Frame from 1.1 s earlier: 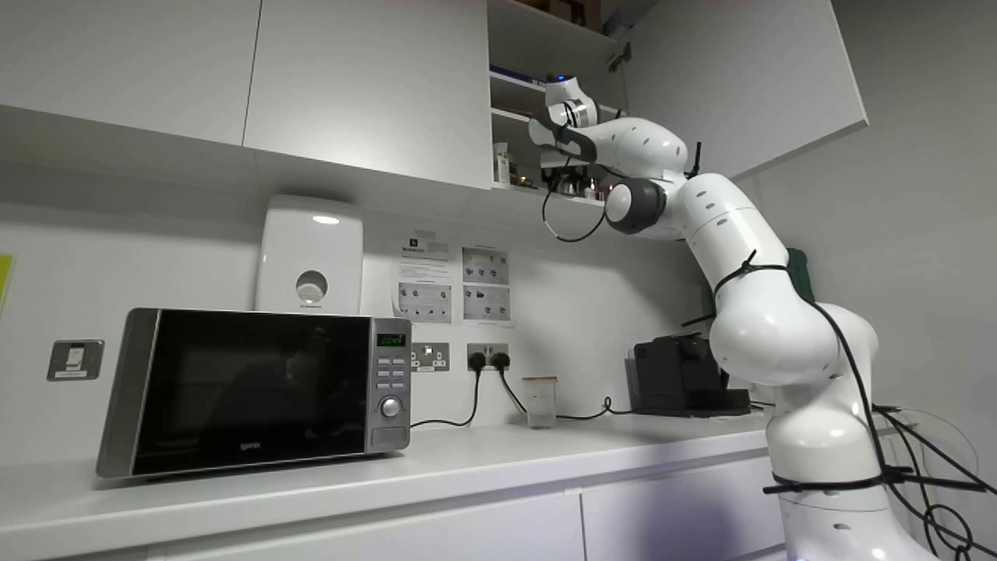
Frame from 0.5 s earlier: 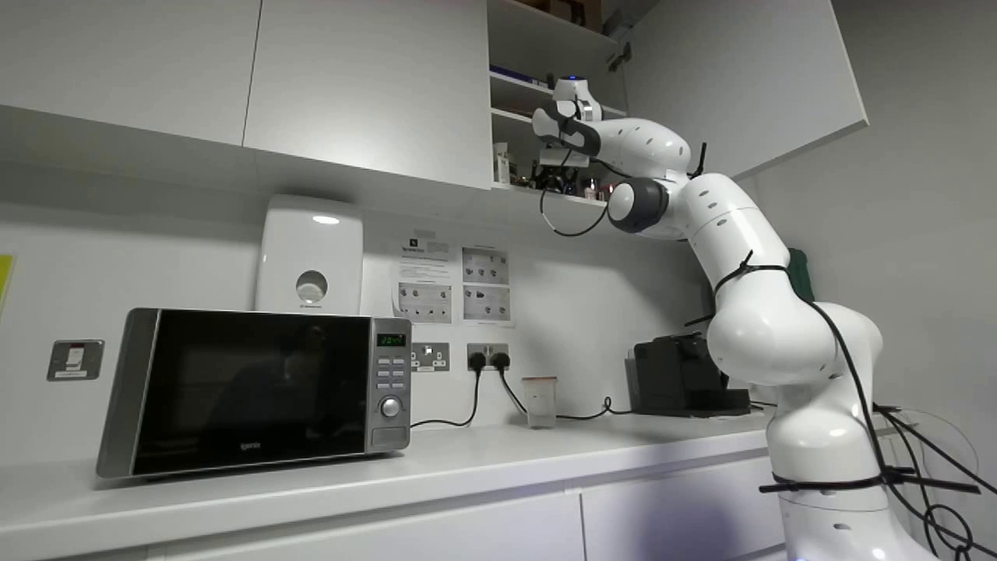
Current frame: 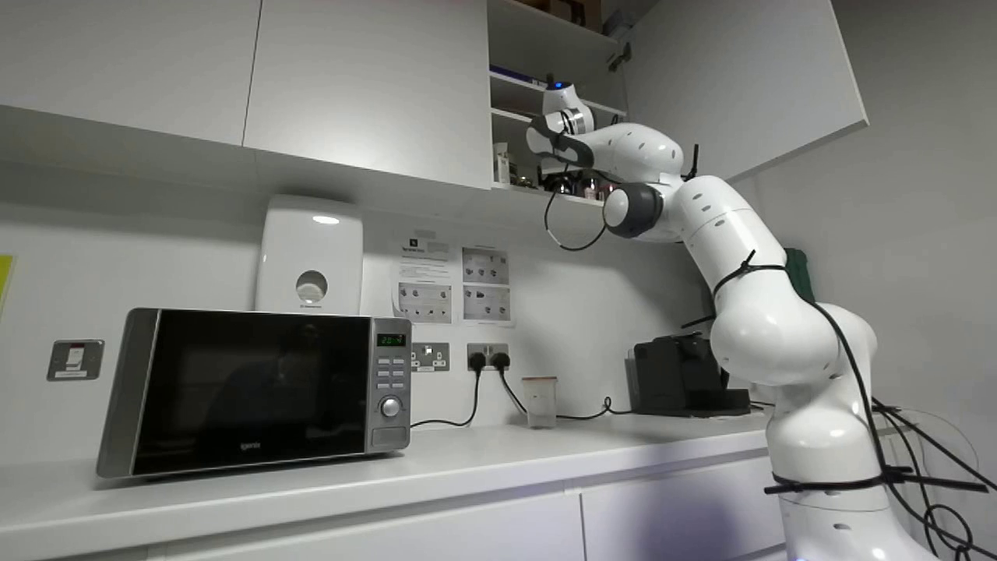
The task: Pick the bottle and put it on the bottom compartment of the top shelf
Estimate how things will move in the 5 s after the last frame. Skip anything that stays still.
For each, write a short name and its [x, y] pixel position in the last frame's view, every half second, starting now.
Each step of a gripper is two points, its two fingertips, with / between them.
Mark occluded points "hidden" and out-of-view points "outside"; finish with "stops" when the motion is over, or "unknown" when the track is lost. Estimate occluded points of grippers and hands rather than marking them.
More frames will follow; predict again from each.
gripper: [573, 192]/[550, 195] [575, 186]/[553, 192] [569, 196]/[546, 199] [568, 196]/[545, 198] [569, 196]/[543, 198] [573, 187]/[546, 190] [578, 183]/[551, 187] [579, 185]/[552, 188] [568, 171]/[540, 174] [575, 175]/[547, 182] [585, 180]/[556, 189]

